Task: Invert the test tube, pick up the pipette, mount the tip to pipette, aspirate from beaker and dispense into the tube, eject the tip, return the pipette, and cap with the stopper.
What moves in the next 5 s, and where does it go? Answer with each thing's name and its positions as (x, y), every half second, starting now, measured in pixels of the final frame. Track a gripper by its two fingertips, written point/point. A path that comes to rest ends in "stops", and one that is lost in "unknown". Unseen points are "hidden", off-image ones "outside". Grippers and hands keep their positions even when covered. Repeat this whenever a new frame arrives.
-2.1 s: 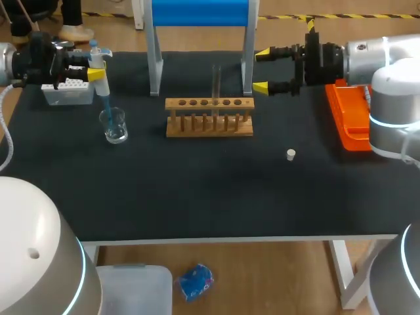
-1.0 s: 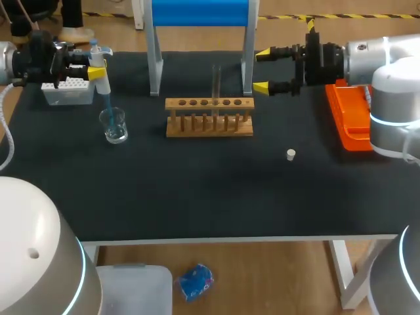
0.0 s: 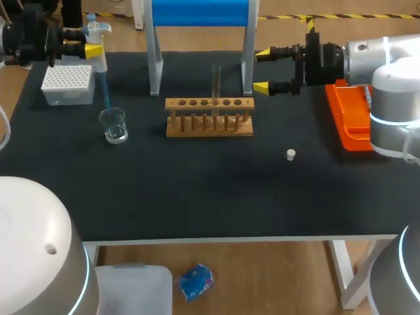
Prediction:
white pipette with blue tip: (99, 58) (115, 37) (128, 23) (134, 19) (176, 4) (213, 0) (221, 0) (222, 0) (222, 0) (220, 0) (218, 1)
robot's left gripper: (103, 40)/(103, 47) (114, 10)/(114, 17) outside/(131, 5) outside/(133, 2) outside outside outside outside outside outside outside

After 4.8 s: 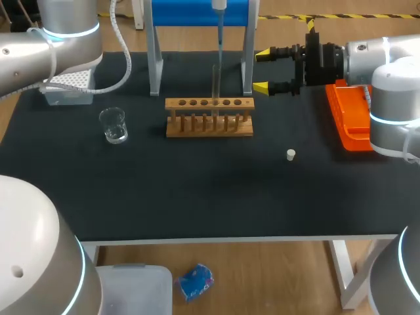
white pipette with blue tip: (219, 0) (217, 2) (214, 4) (212, 3) (213, 4) (216, 6) (218, 8) (218, 10) (218, 13) (219, 15) (219, 17)

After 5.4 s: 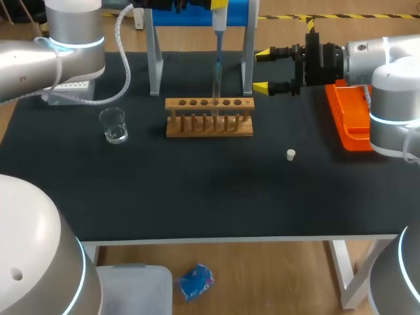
white pipette with blue tip: (219, 18) (219, 20) (220, 21) (220, 23) (220, 25) (220, 27) stops
robot's left gripper: outside outside/(230, 1) outside/(229, 2) outside/(228, 4) (229, 0)/(229, 6) (229, 3)/(229, 9) stops
robot's right gripper: (251, 85)/(253, 60) (251, 85)/(253, 60) (251, 85)/(253, 60) (251, 85)/(253, 60) (251, 85)/(253, 60) (251, 85)/(253, 60) (251, 85)/(253, 60) (251, 85)/(253, 60) (251, 85)/(253, 60) (262, 61)/(265, 35) (264, 18)/outside

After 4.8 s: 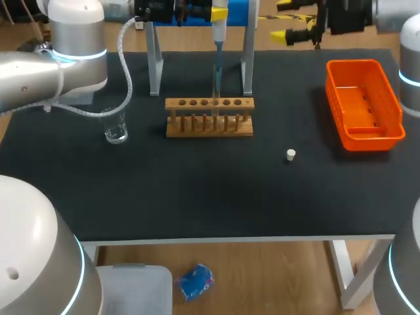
robot's right gripper: (268, 34)/(273, 8) (260, 10)/outside (258, 1)/outside outside outside outside outside outside outside outside outside

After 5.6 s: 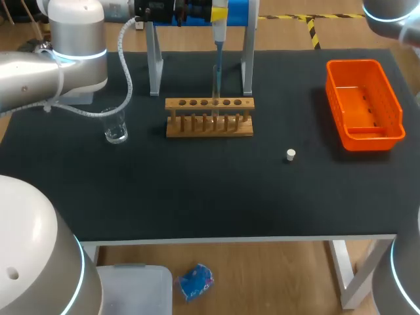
robot's left gripper: (228, 5)/(228, 10) (228, 5)/(228, 10) (228, 5)/(228, 10) (228, 5)/(228, 10) (228, 5)/(228, 10) (228, 5)/(228, 10) (228, 5)/(228, 10) (228, 4)/(228, 10) (228, 2)/(228, 8) outside/(229, 5) outside/(229, 2)
robot's right gripper: outside outside (268, 46)/(274, 23) (259, 72)/(263, 51) (249, 78)/(252, 58) (246, 80)/(249, 60) stops

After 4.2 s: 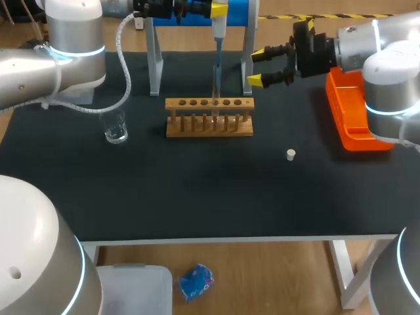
white pipette with blue tip: (219, 24) (220, 22) (220, 19) (220, 16) (221, 13) (222, 9) (223, 5) (223, 1) (207, 1) (211, 20) (220, 44)
robot's left gripper: (228, 1)/(228, 6) outside/(229, 3) outside/(229, 1) outside outside outside outside outside outside (211, 0)/(210, 7) (240, 32)/(240, 40)
robot's right gripper: (246, 80)/(249, 60) (246, 80)/(249, 60) (246, 80)/(249, 60) (246, 80)/(249, 60) (246, 80)/(249, 60) (246, 80)/(249, 60) (246, 80)/(249, 60) (246, 80)/(249, 60) (246, 80)/(249, 60) (257, 80)/(258, 57) (281, 113)/(274, 86)

